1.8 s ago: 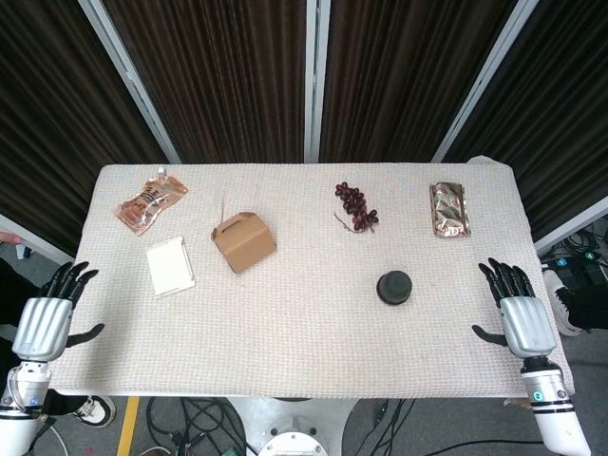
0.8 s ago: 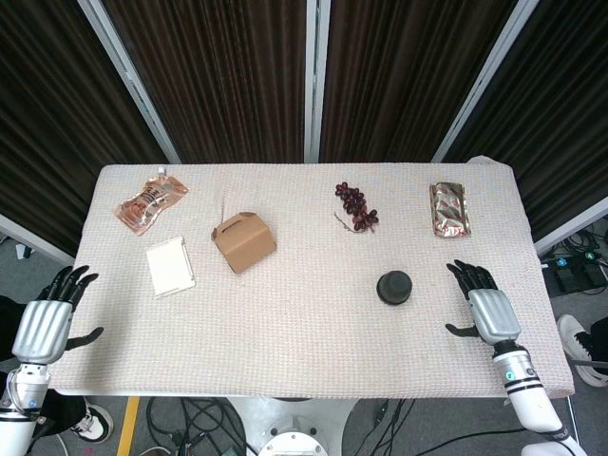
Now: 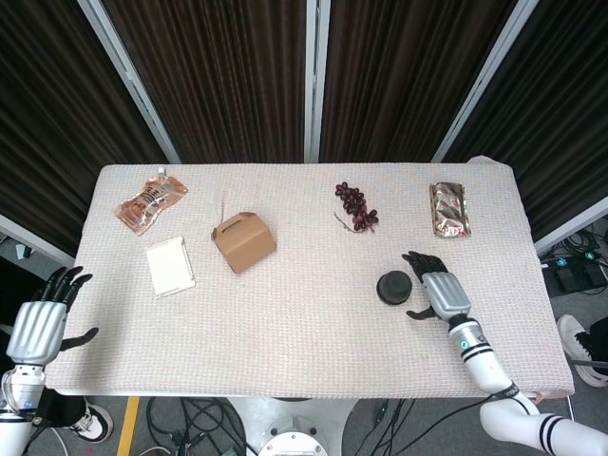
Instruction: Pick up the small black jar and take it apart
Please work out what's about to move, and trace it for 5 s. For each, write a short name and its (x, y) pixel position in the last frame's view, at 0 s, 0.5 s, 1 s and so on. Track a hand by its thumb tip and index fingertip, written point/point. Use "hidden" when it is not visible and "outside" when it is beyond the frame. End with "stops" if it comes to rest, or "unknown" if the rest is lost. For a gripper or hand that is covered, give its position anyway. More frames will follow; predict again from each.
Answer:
black jar cover: (394, 287) (394, 287) (394, 287) (393, 286) (393, 285) (395, 283) (398, 273) (404, 261) (401, 257) (415, 248) (406, 267)
black round jar base with dice: (393, 289) (393, 289) (393, 289) (393, 288) (392, 287) (394, 285) (397, 275) (402, 263) (398, 258) (411, 248) (404, 268)
right robot hand: (407, 313)/(402, 255) (398, 310)/(391, 255) (395, 307)/(390, 254) (393, 305)/(389, 254) (393, 304)/(389, 253) (394, 302)/(389, 262) (396, 293)/(392, 254) (400, 283)/(397, 242) (397, 279)/(393, 237) (407, 272)/(411, 225) (405, 287)/(400, 246)

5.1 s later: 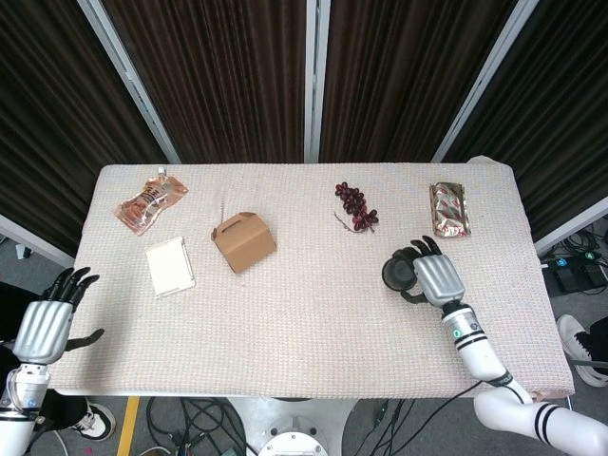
black jar cover: (401, 274) (366, 274) (361, 274) (336, 285) (398, 264) (373, 270) (446, 260) (375, 277) (385, 286) stops
black round jar base with dice: (399, 275) (365, 275) (360, 276) (335, 287) (396, 265) (372, 271) (443, 261) (374, 278) (384, 288) stops
right robot hand: (402, 293)/(393, 254) (368, 293)/(356, 254) (363, 294)/(352, 254) (340, 305)/(327, 266) (398, 284)/(391, 243) (376, 290)/(365, 250) (444, 280)/(441, 239) (378, 295)/(367, 257) (387, 304)/(377, 267) stops

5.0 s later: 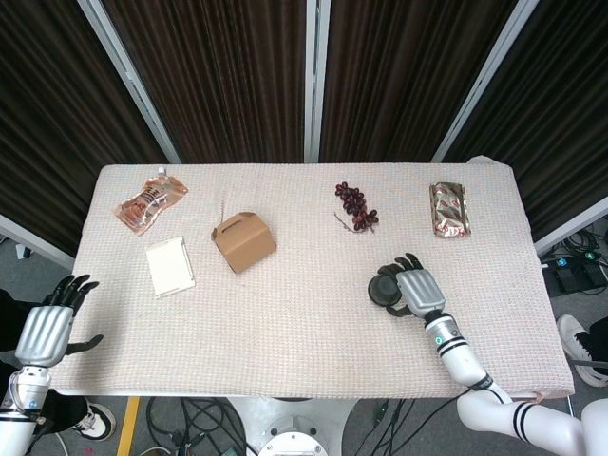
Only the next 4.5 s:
black jar cover: (385, 290) (386, 292) (387, 294) (387, 293) (386, 292) (388, 285) (406, 277) (436, 287) stops
right robot hand: (387, 307)/(378, 271) (389, 312)/(379, 264) (391, 313)/(380, 259) (390, 311)/(379, 260) (389, 309)/(380, 268) (390, 304)/(382, 266) (405, 295)/(401, 257) (436, 303)/(432, 267) (439, 305)/(438, 245) (480, 329)/(481, 266)

